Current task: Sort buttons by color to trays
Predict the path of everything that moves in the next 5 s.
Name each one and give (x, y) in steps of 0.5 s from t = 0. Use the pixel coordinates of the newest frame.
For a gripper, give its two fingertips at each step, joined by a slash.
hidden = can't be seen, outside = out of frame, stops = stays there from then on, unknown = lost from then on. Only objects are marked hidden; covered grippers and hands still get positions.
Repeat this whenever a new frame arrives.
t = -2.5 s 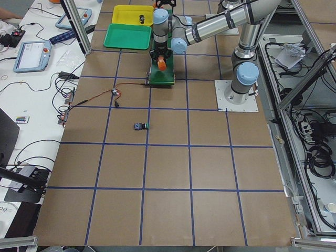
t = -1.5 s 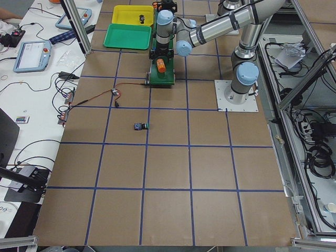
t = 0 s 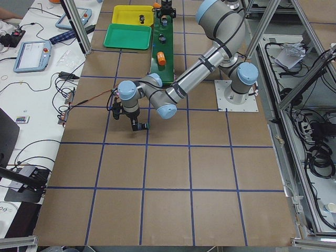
orange cylinder: (161, 58) (161, 56) (161, 54) (162, 52) (162, 50) hidden hidden hidden hidden hidden hidden
green-capped push button: (141, 126) (141, 126) (142, 114) (142, 100) (143, 88) (149, 80) (155, 72) (160, 68) (162, 69) (163, 68) (164, 66)
green-capped push button: (162, 38) (162, 37) (162, 35) (162, 33) (162, 31) (162, 29) (162, 27) (162, 25) (162, 24) (162, 23) hidden
yellow-capped push button: (164, 21) (165, 20) (158, 16) (151, 12) (144, 9) (144, 10) (143, 12) (142, 13) stops
robot's left gripper: (136, 129)/(135, 116) (139, 131)/(136, 118) (141, 129)/(139, 121) (141, 119)/(140, 113) (144, 89)/(141, 85) (152, 71)/(147, 68) (157, 65)/(152, 64) (162, 71)/(157, 70) (165, 70)/(159, 69) (168, 68)/(157, 67) (163, 57)/(151, 51)
robot's right gripper: (172, 23)/(161, 23) (168, 24)/(163, 24) (159, 18)/(154, 17) (149, 11)/(145, 11) (147, 14)/(142, 13) (145, 16)/(140, 15) (147, 17)/(140, 16) (148, 16)/(139, 14) (156, 12)/(146, 11) (170, 13)/(161, 13) (170, 16)/(161, 17)

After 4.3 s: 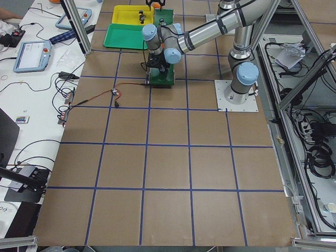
orange cylinder: hidden hidden hidden (164, 35) (164, 34) (164, 32) (164, 30) (164, 29) (164, 27) hidden hidden
green-capped push button: (163, 69) (164, 67) (164, 65) (164, 63) (164, 61) (164, 59) (164, 57) (165, 55) (165, 53) (165, 51) (165, 49)
green-capped push button: (162, 23) hidden hidden hidden hidden hidden hidden hidden (139, 36) stops
robot's left gripper: (167, 71)/(161, 70) (166, 63)/(153, 59) (162, 53)/(150, 46) (160, 52)/(153, 41) (160, 48)/(158, 37) (159, 44)/(159, 33) (158, 41)/(158, 30) (163, 43)/(163, 33) (163, 44)/(163, 34) (166, 44)/(166, 34) (164, 45)/(163, 35)
robot's right gripper: (164, 12)/(154, 12) (172, 14)/(162, 15) (169, 18)/(160, 18) (169, 20)/(161, 20) (165, 20)/(161, 20) (152, 17)/(147, 17) (142, 28)/(137, 27) (145, 30)/(135, 29) (152, 17)/(140, 16) (162, 4)/(150, 3) (164, 4)/(153, 4)

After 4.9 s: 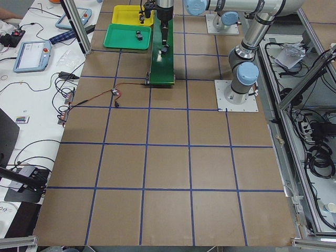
green-capped push button: (165, 49) (165, 47) (165, 46) (165, 43) (165, 41) (165, 39) (165, 38) (165, 36) (165, 34) (165, 33) (165, 31)
robot's right gripper: (164, 4)/(153, 3) (165, 6)/(153, 6) (167, 7)/(155, 8) (168, 7)/(156, 8) (168, 8)/(156, 9) (168, 8)/(156, 9) (170, 8)/(158, 9) (171, 10)/(159, 12) (170, 17)/(159, 17) (171, 19)/(160, 19) (171, 19)/(160, 20)

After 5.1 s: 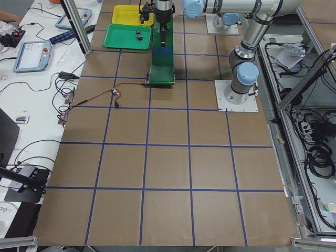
green-capped push button: (165, 30) (165, 29) (165, 27) (165, 26) hidden hidden hidden hidden hidden hidden (133, 36)
robot's right gripper: (171, 19)/(160, 20) (171, 20)/(160, 20) (171, 20)/(160, 20) (172, 21)/(161, 20) (172, 22)/(161, 21) (171, 23)/(162, 22) (170, 23)/(163, 23) (165, 21)/(160, 20) (151, 21)/(146, 20) (139, 31)/(134, 30) (141, 30)/(132, 28)

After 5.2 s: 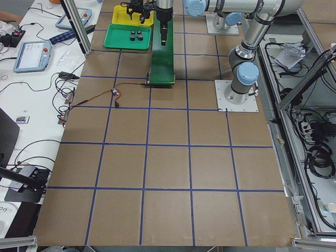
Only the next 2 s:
robot's right gripper: (145, 22)/(133, 20) (156, 4)/(144, 1) outside outside outside

